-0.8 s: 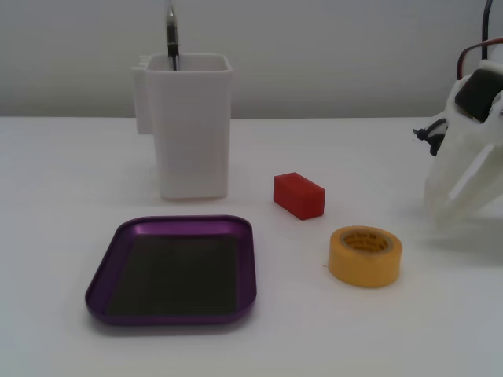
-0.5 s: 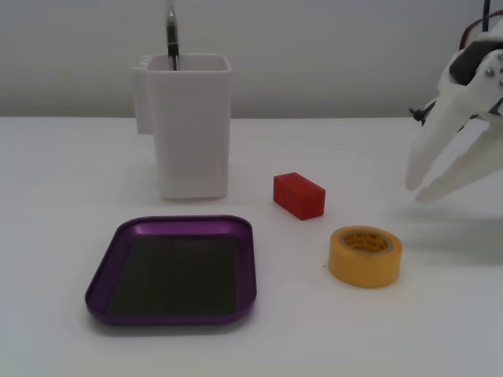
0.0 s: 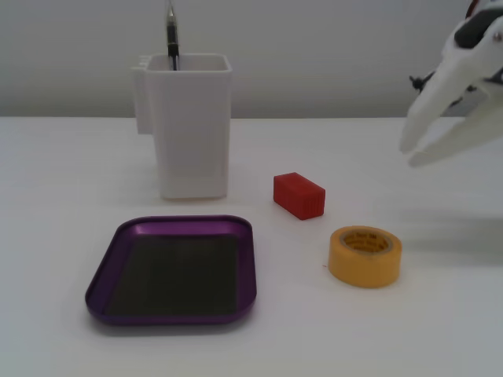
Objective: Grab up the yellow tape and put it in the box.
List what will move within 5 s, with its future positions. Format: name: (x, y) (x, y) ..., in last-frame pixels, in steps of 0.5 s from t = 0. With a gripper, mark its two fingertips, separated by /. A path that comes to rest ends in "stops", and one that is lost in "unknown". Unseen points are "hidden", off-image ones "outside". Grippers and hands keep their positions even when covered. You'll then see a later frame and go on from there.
yellow tape roll: (365, 256) (365, 256) (365, 256) (365, 256) (393, 249) (326, 55) (259, 90) (198, 194) (178, 239) (175, 249) (175, 249)
white robot gripper: (403, 152)/(411, 163) (386, 183)/(427, 190) (371, 220)/(432, 221) (365, 257)/(423, 252) (403, 252)/(435, 250) (335, 68)/(353, 85) (269, 103)/(288, 120) (211, 202)/(233, 214) (198, 227)/(237, 234) (214, 62)/(265, 90) outside

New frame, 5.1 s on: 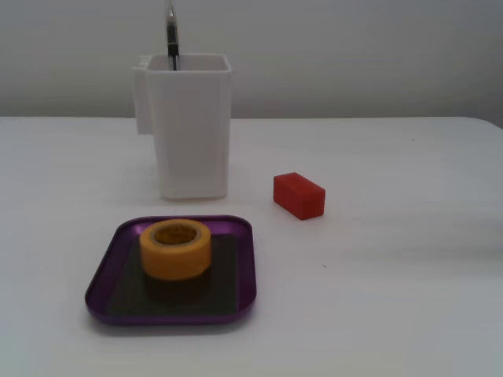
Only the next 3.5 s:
white robot gripper: outside (421, 137)/(459, 164) (430, 165)/(445, 179) (430, 190)/(440, 196) (431, 210)/(440, 218) (431, 214)/(440, 222) stops

